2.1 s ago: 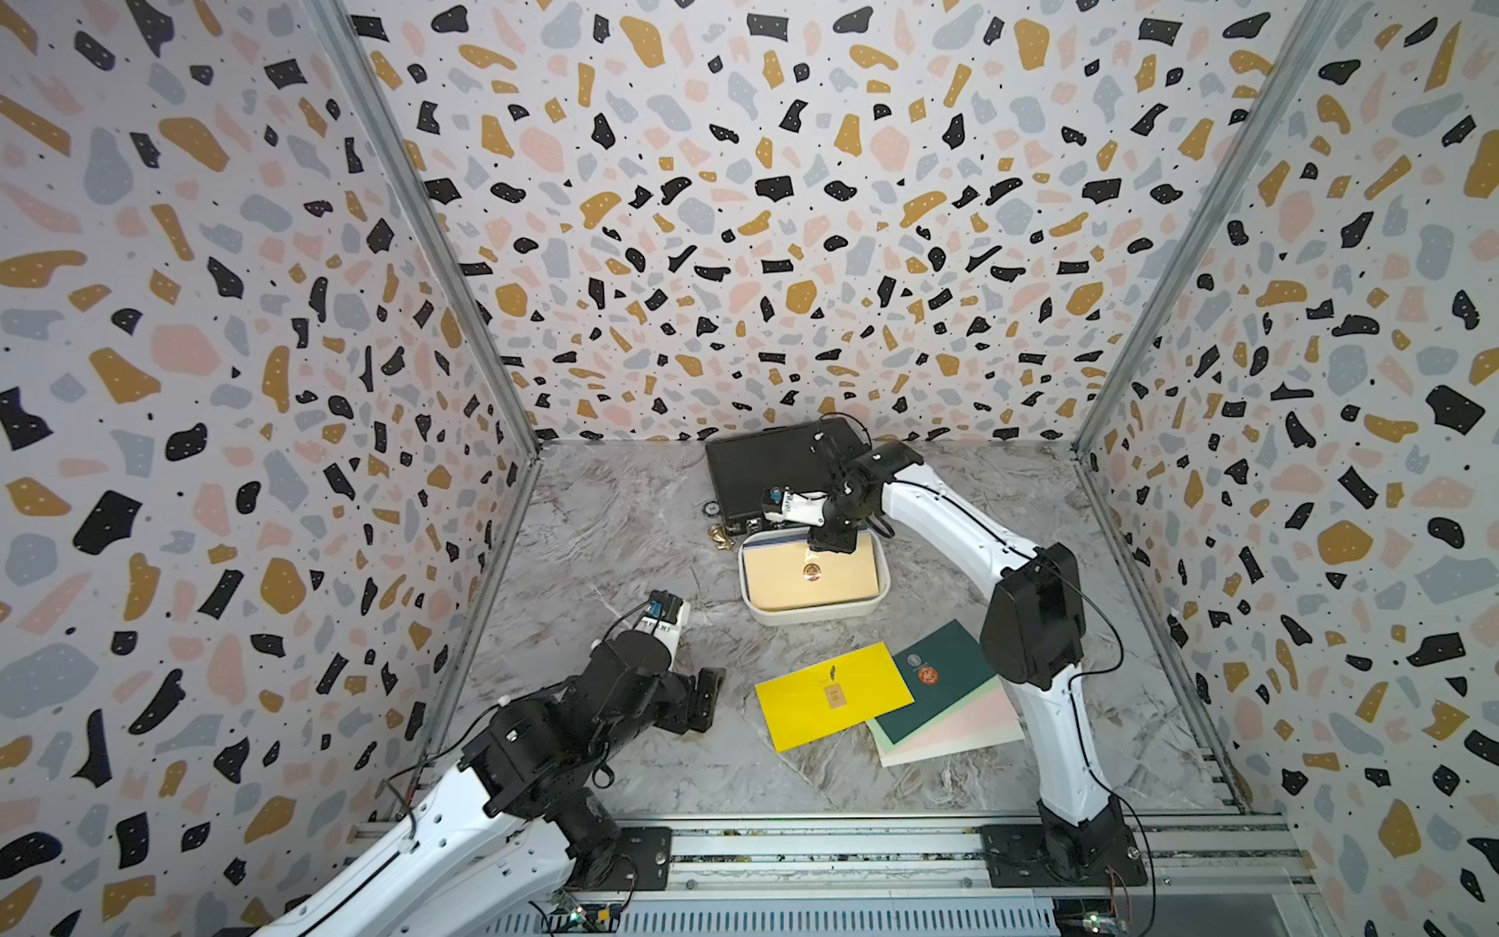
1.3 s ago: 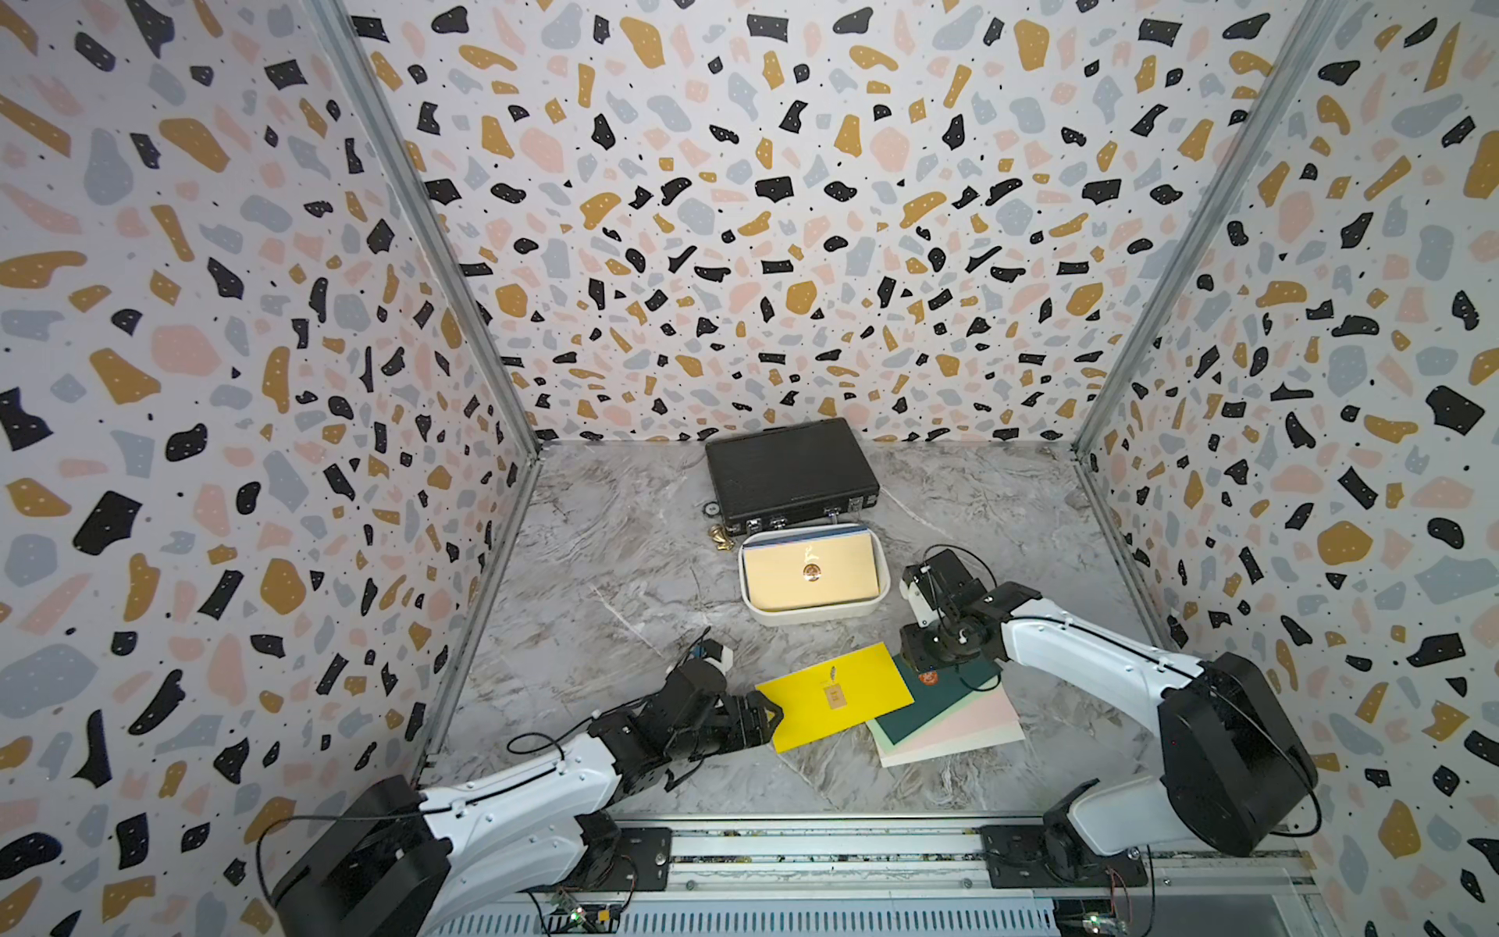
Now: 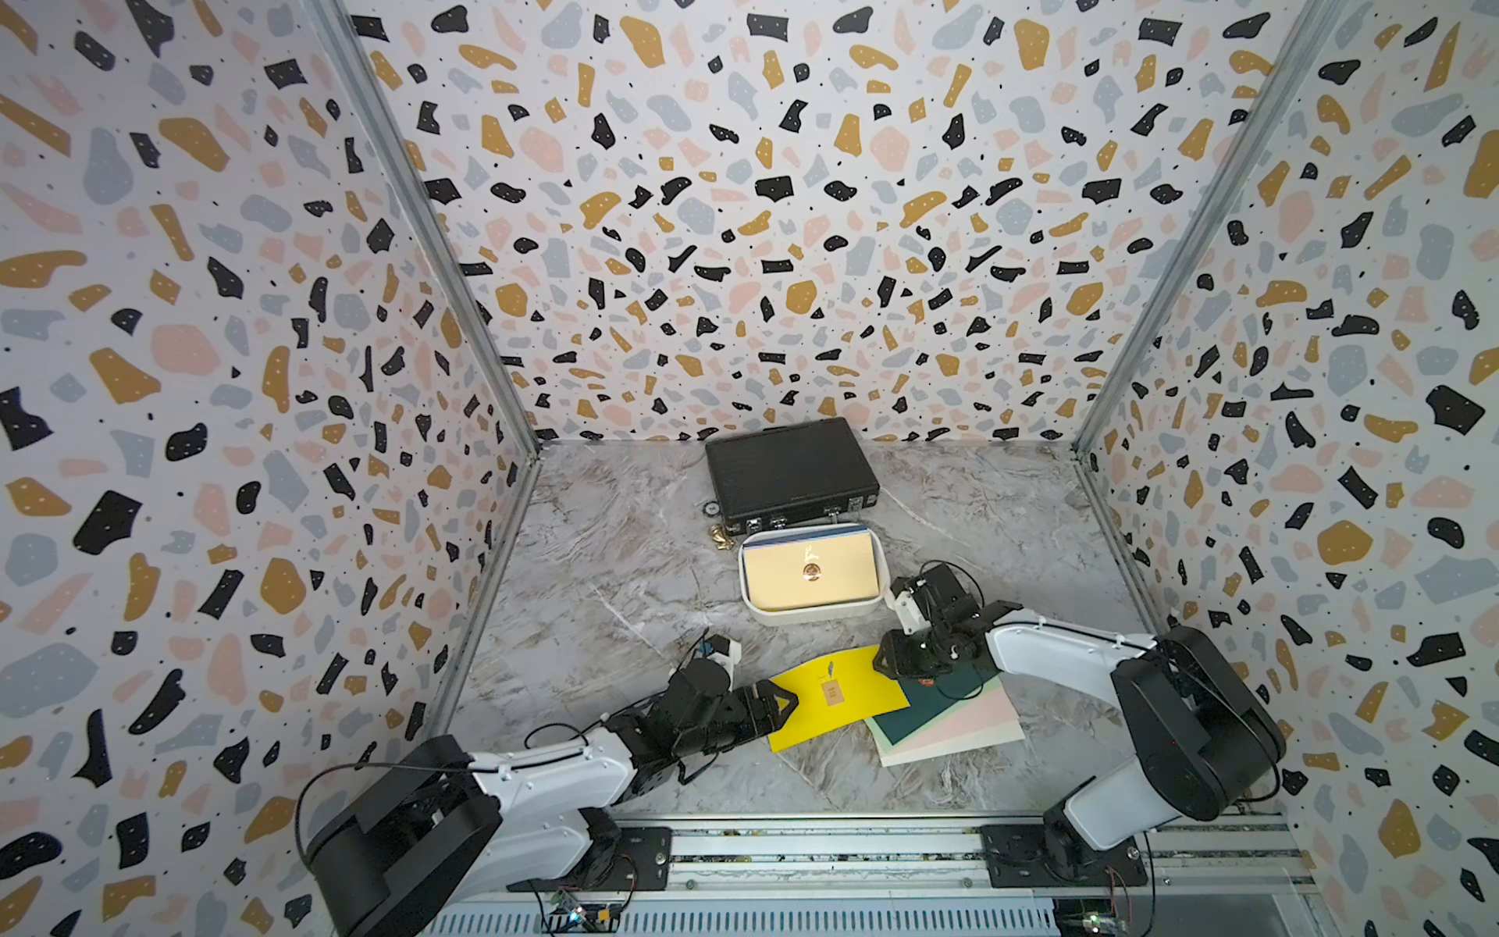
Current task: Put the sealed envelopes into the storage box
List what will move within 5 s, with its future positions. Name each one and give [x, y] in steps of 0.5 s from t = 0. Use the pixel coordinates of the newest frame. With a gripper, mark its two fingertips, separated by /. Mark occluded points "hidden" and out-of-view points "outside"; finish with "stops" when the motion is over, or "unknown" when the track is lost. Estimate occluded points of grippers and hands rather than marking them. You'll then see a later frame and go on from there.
yellow envelope: [831, 696] [831, 699] [830, 700] [814, 691] [799, 636] [820, 672] [815, 677] [811, 583] stops
left gripper: [799, 696]/[775, 733] [807, 707]/[781, 738] [811, 714]/[788, 737] [782, 707]/[769, 726] [762, 664]/[752, 675] [770, 687]/[758, 696] [768, 697]/[757, 705] [738, 692]/[711, 742] [722, 689]/[692, 751] [726, 691]/[695, 752] [724, 682]/[702, 743]
right gripper: [876, 658]/[895, 679] [876, 661]/[895, 681] [876, 664]/[895, 683] [883, 669]/[904, 688] [880, 601]/[875, 631] [855, 601]/[853, 638] [835, 646]/[835, 668] [829, 570]/[834, 580] [823, 556]/[829, 565] [818, 562]/[827, 571] [811, 543]/[829, 552]

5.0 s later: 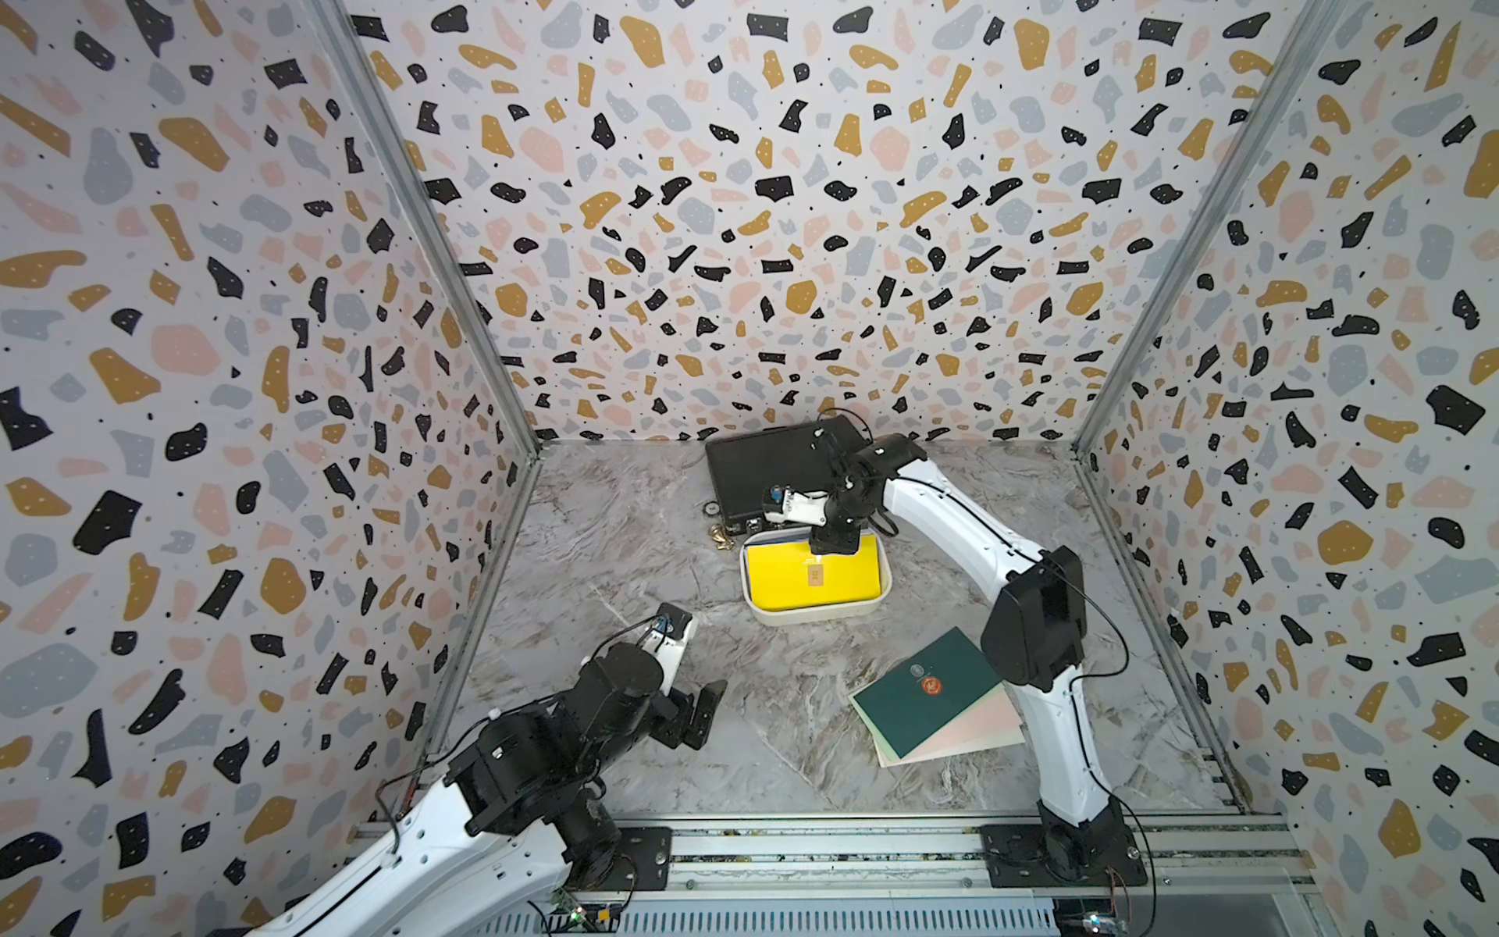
left gripper: [724, 682]/[703, 743] [771, 695]/[757, 744] [806, 706]/[798, 747] [832, 706]/[822, 742] [845, 707]/[832, 741] [842, 711]/[829, 745] [835, 714]/[822, 750] [840, 716]/[826, 751] [841, 732]/[825, 763] [869, 736]/[846, 761] [867, 731]/[848, 757]
right gripper: [810, 541]/[829, 550] [917, 540]/[934, 570] [959, 607]/[974, 629] [954, 630]/[969, 650] [943, 652]/[961, 669] [942, 668]/[960, 684] [949, 676]/[966, 693] stops

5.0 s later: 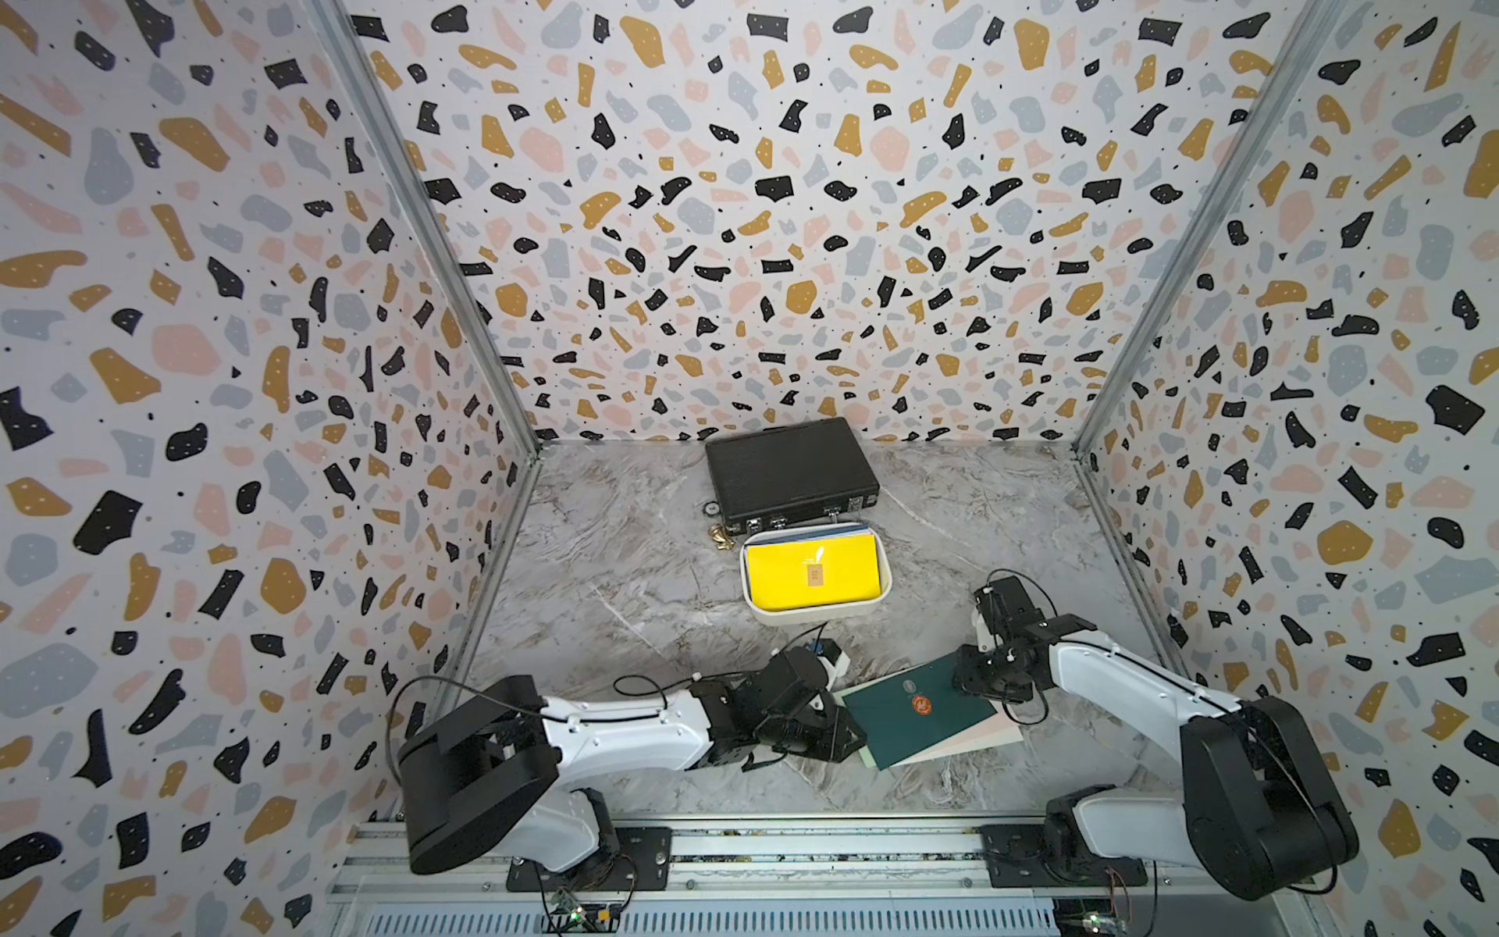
dark green envelope: [918, 707] [913, 712] [913, 712] [913, 712] [913, 712] [915, 708] [914, 706] [913, 703] [909, 675] [839, 637] [836, 668]
left gripper: [867, 731]/[848, 757] [871, 736]/[852, 759] [874, 738]/[855, 764] [874, 739]/[855, 765] [874, 740]/[855, 766] [881, 738]/[861, 762] [879, 730]/[862, 754] [874, 724]/[860, 743] [867, 689]/[857, 707] [792, 665]/[785, 677] [789, 686]/[779, 696]
right gripper: [956, 677]/[972, 693] [953, 677]/[972, 693] [953, 677]/[972, 693] [953, 677]/[972, 693] [953, 677]/[972, 693] [953, 677]/[972, 693] [951, 677]/[970, 693] [951, 677]/[970, 693] [953, 654]/[967, 679] [928, 572]/[906, 602] [860, 650]/[856, 679]

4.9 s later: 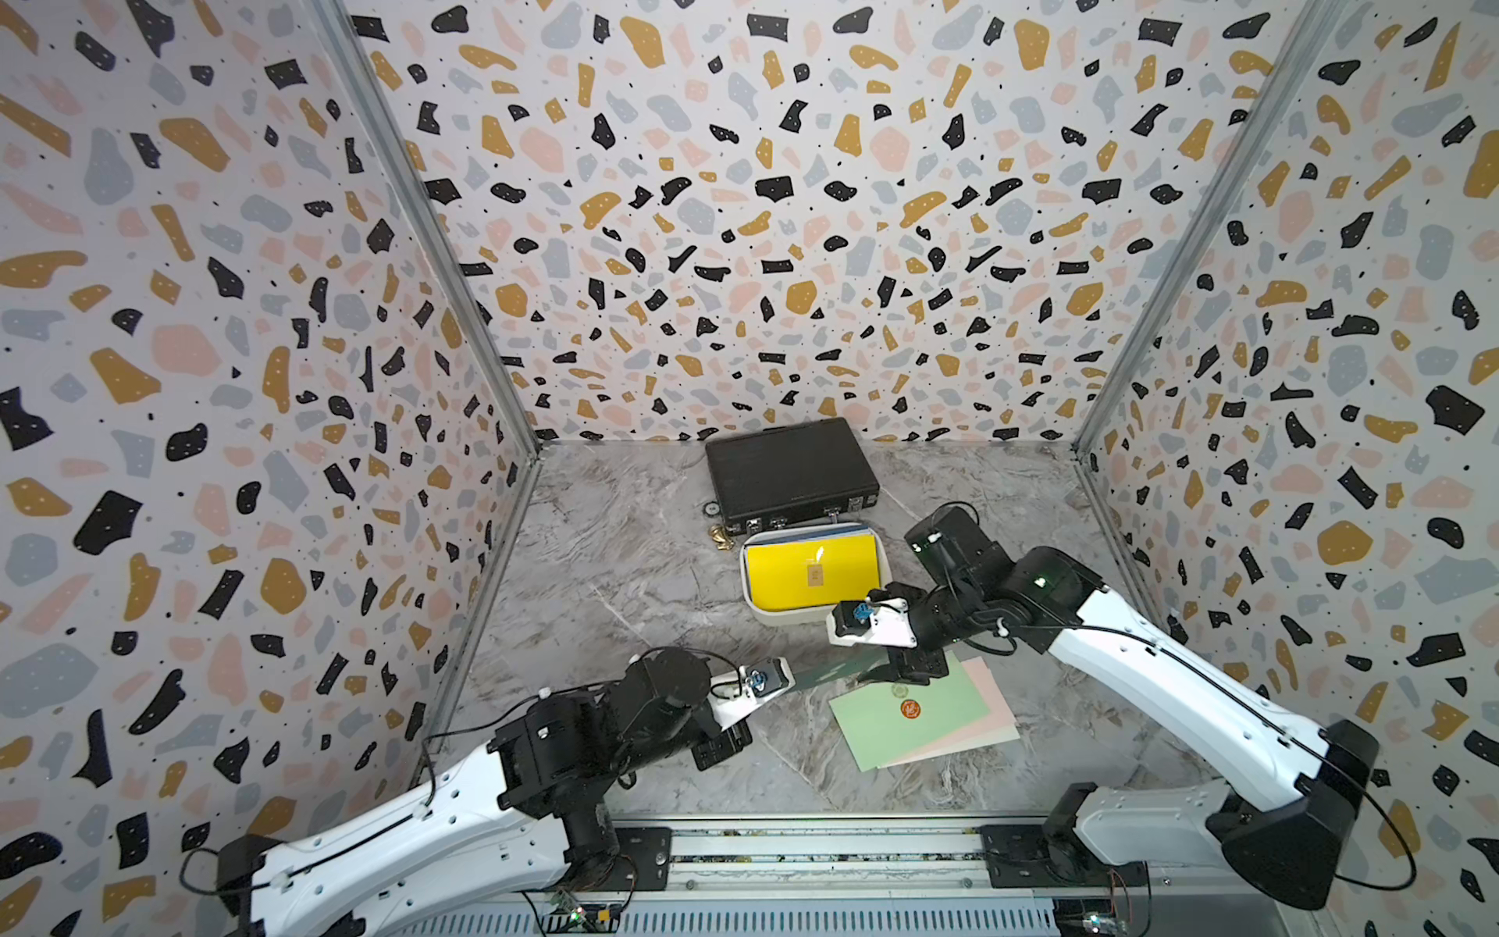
dark green envelope: [836, 668] [833, 664] [815, 574] stops
left gripper: [789, 686]/[780, 696] [781, 687]/[770, 699] [731, 689]/[700, 752] [730, 689]/[699, 754] [729, 689]/[698, 756] [727, 687]/[696, 755] [725, 685]/[696, 753] [755, 690]/[733, 750] [816, 715]/[807, 758] [843, 723]/[832, 763] [854, 725]/[841, 758]
right gripper: [864, 649]/[860, 679] [831, 652]/[836, 670] [831, 567]/[836, 578] [825, 565]/[831, 577] [819, 563]/[826, 575] [816, 558]/[826, 568] [810, 541]/[828, 552] [888, 552]/[905, 583] [947, 637]/[959, 664] [949, 669]/[961, 691] [945, 675]/[958, 695]

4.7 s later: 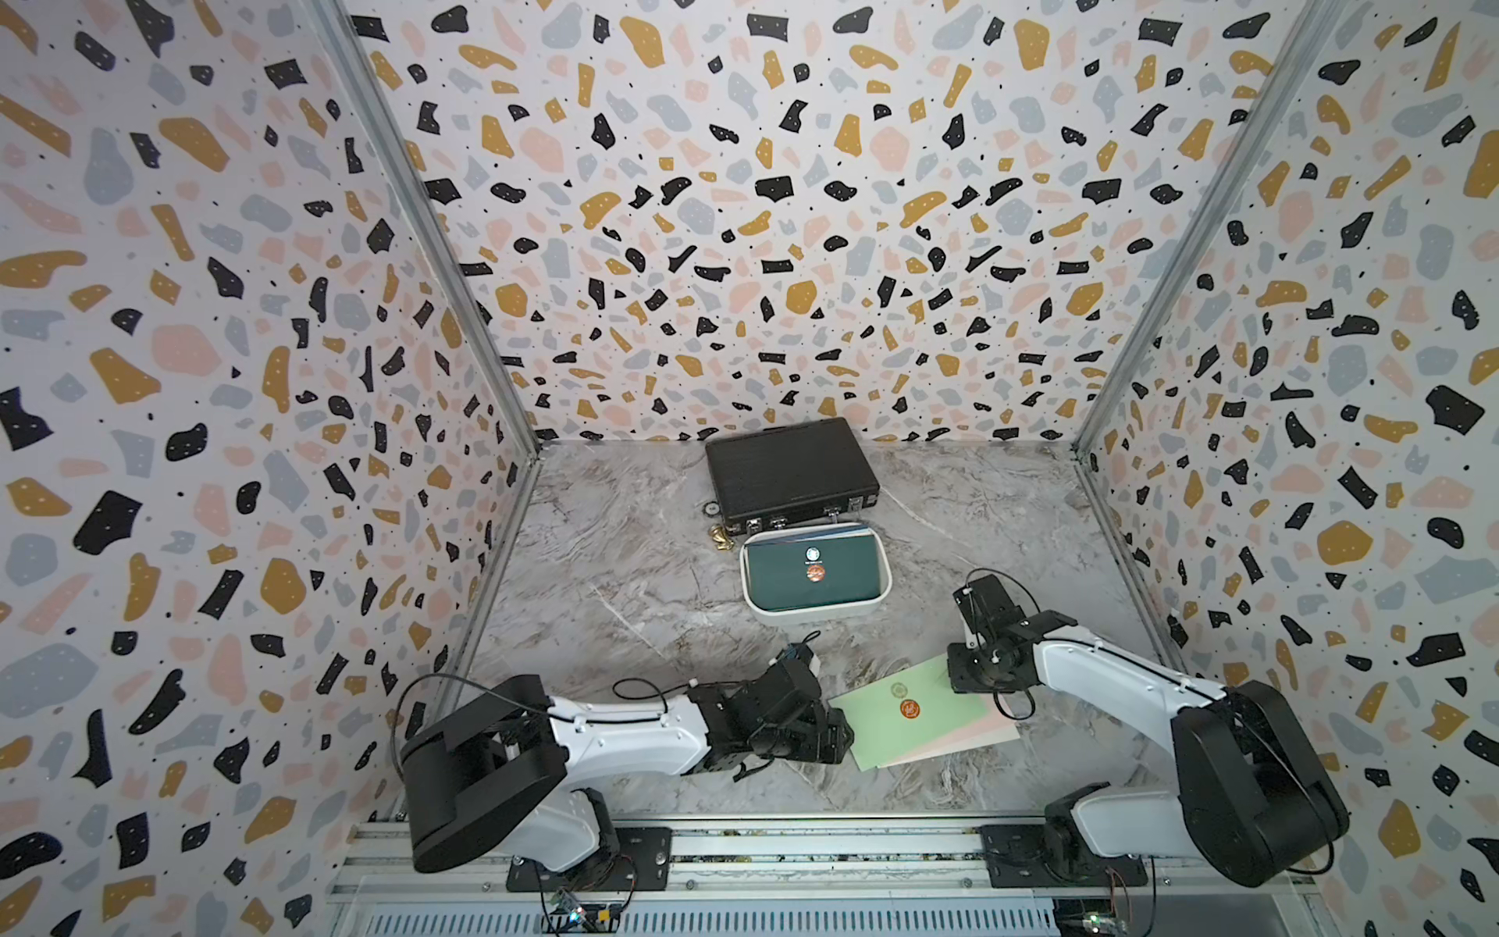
light green envelope: [906, 712] [900, 712] [894, 712] [886, 706] [860, 678] [817, 651] [817, 669] [813, 650] [811, 592] [813, 576] [814, 578]
left gripper: [852, 726]/[841, 761] [854, 724]/[842, 755] [856, 723]/[843, 749] [851, 715]/[839, 737] [817, 689]/[810, 705] [769, 667]/[762, 681] [772, 684]/[763, 696] [764, 687]/[746, 714] [747, 698]/[710, 756] [746, 705]/[705, 766] [747, 707]/[705, 771]
right gripper: [949, 672]/[960, 693] [943, 677]/[957, 696] [938, 681]/[953, 699] [935, 678]/[952, 696] [927, 638]/[936, 663] [887, 585]/[874, 614] [840, 651]/[834, 670] [821, 637]/[821, 650] [826, 581]/[830, 593] [822, 564]/[829, 574] [817, 563]/[825, 575]

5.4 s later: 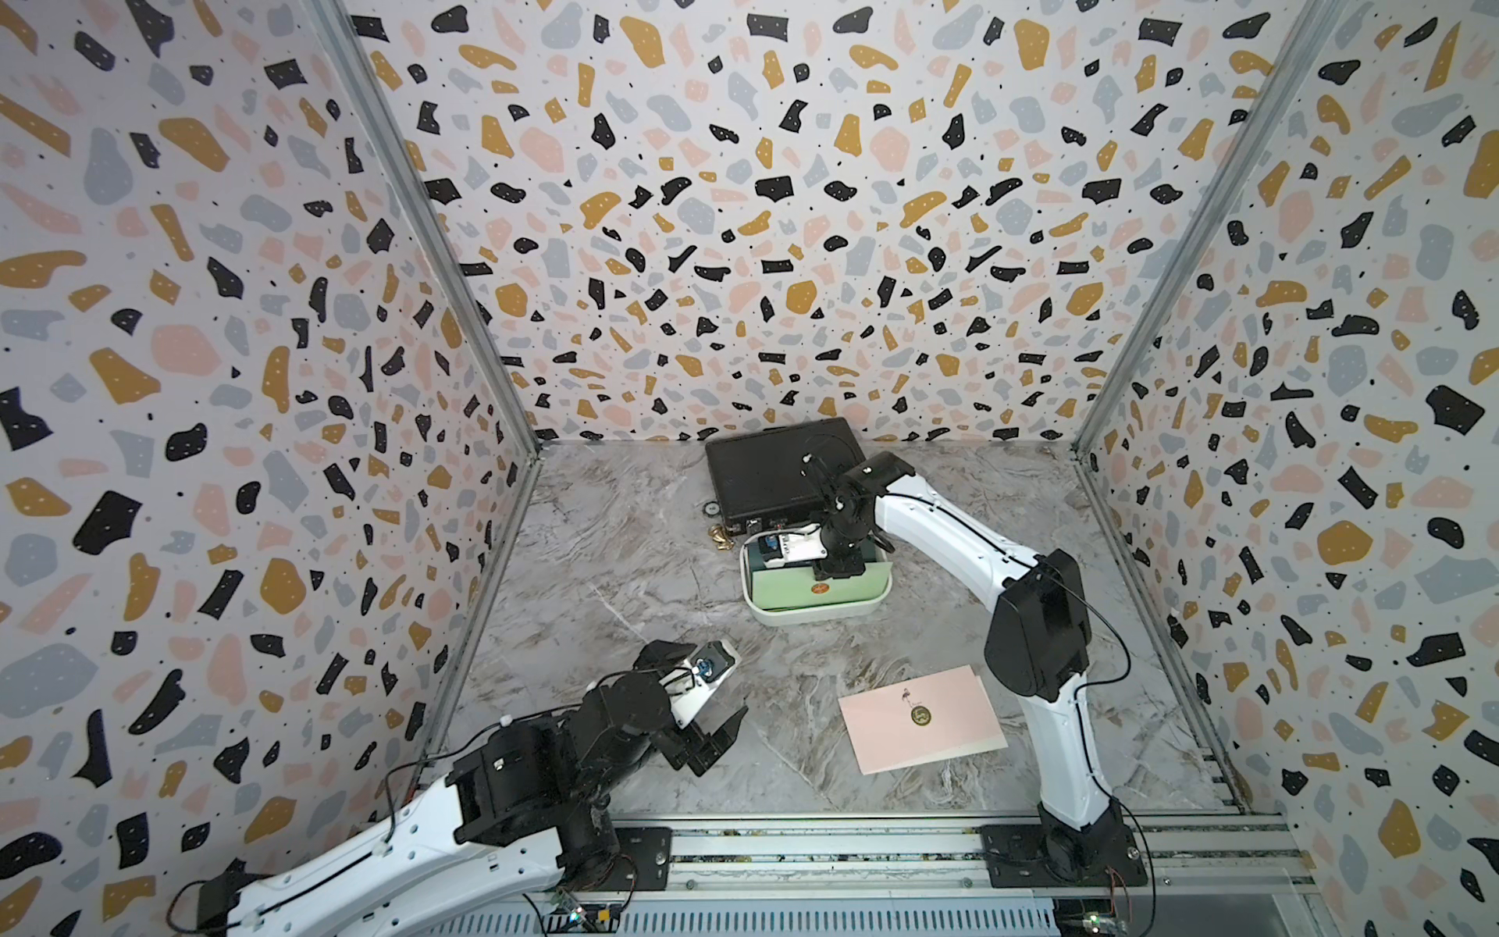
left gripper: [747, 707]/[705, 771] [747, 707]/[705, 771] [759, 684]/[733, 747] [817, 702]/[807, 750] [839, 714]/[831, 754] [848, 714]/[836, 752] [854, 715]/[839, 752] [855, 719]/[838, 754] [848, 726]/[832, 759] [861, 735]/[840, 761] [860, 731]/[841, 757]
right gripper: [815, 567]/[827, 576] [801, 536]/[820, 546] [937, 522]/[949, 555] [959, 648]/[970, 672] [953, 680]/[965, 699] [944, 684]/[958, 703] [933, 690]/[949, 708] stops

